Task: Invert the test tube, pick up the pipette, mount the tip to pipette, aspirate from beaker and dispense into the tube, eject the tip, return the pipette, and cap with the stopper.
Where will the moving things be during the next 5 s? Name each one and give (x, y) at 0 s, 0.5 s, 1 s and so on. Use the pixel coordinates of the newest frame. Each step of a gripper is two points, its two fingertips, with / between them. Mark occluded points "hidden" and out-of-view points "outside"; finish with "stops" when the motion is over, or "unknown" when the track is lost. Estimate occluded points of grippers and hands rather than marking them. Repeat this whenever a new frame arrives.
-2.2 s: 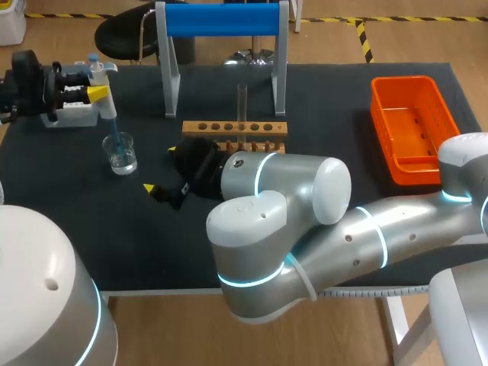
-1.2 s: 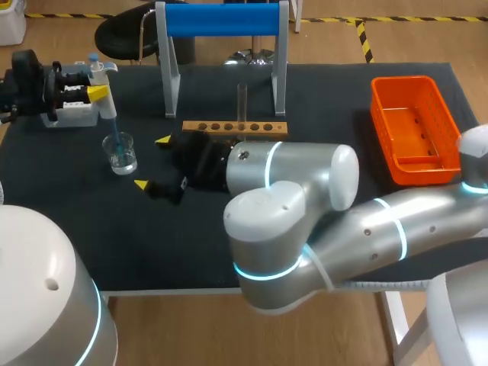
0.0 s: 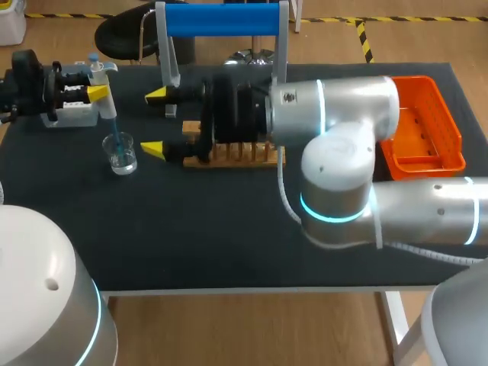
robot's right gripper: (139, 145)/(143, 103) (138, 106)/(135, 75) (121, 66)/(121, 65) (95, 56)/(95, 56) (83, 52)/(83, 52) (81, 49)/(81, 49) (81, 51)/(81, 51) (80, 53)/(80, 53) (80, 55)/(80, 55) (83, 62)/(83, 62) (83, 64)/(83, 64)

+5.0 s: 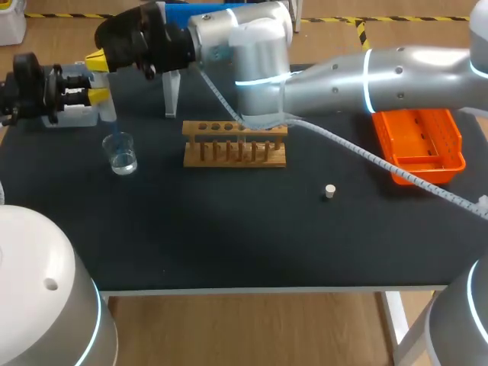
robot's right gripper: (83, 64)/(83, 64) (81, 39)/(80, 38) (124, 29)/(118, 6) (206, 42)/(198, 9) (267, 71)/(261, 39) (275, 103)/(272, 74) (255, 121)/(253, 93) (242, 121)/(240, 94) (231, 119)/(229, 92) (226, 120)/(227, 93) (222, 120)/(223, 92)

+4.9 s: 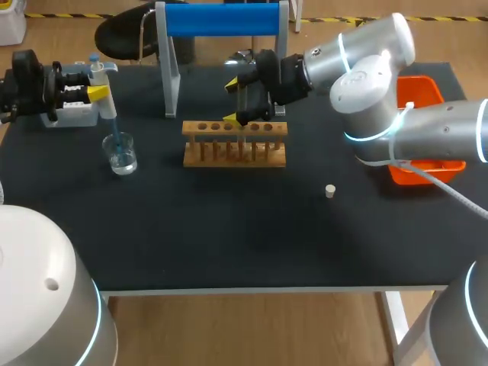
white pipette with blue tip: (105, 99) (105, 99) (105, 99) (105, 99) (105, 99) (105, 93) (103, 72) (136, 28) (173, 19) (209, 9) (217, 7)
robot's left gripper: (107, 79)/(107, 86) (107, 79)/(107, 86) (107, 79)/(107, 86) (107, 79)/(107, 86) (107, 79)/(107, 86) (107, 72)/(107, 80) (106, 49)/(107, 57) outside/(142, 6) outside outside outside

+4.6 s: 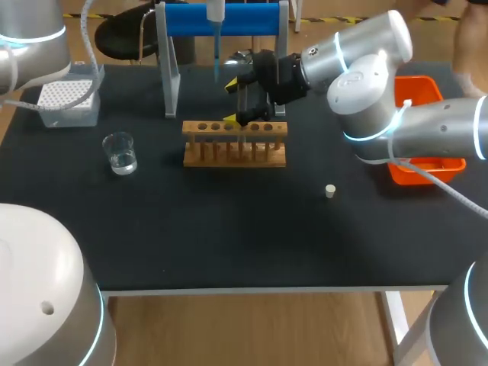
white pipette with blue tip: (216, 8) (217, 7) (220, 6) (232, 3) (238, 4) (240, 6) (241, 10) (241, 13) stops

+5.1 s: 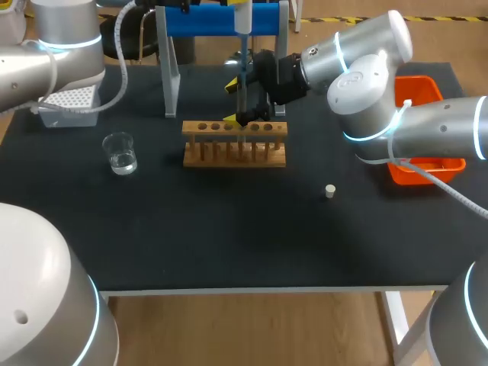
white pipette with blue tip: (243, 16) (239, 17) (241, 21) (241, 25) (240, 29) (240, 32) (240, 34) stops
robot's left gripper: outside outside outside outside/(247, 4) (249, 1)/(246, 8) (249, 5)/(246, 12) (249, 7)/(247, 14) (250, 9)/(248, 16) stops
robot's right gripper: (223, 122)/(224, 93) (223, 122)/(224, 93) (223, 122)/(224, 93) (223, 122)/(224, 93) (223, 122)/(224, 93) (223, 122)/(224, 93) (223, 122)/(224, 93) (223, 122)/(224, 93) (223, 122)/(224, 93) (223, 121)/(224, 93) (239, 117)/(240, 89)

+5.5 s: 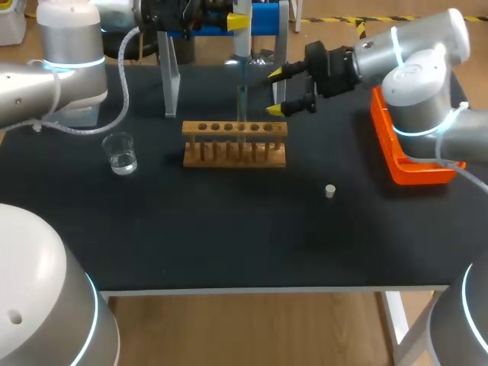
robot's right gripper: (265, 111)/(266, 83) (284, 89)/(286, 59) (302, 51)/(307, 22) (301, 9)/outside outside outside outside outside outside stops

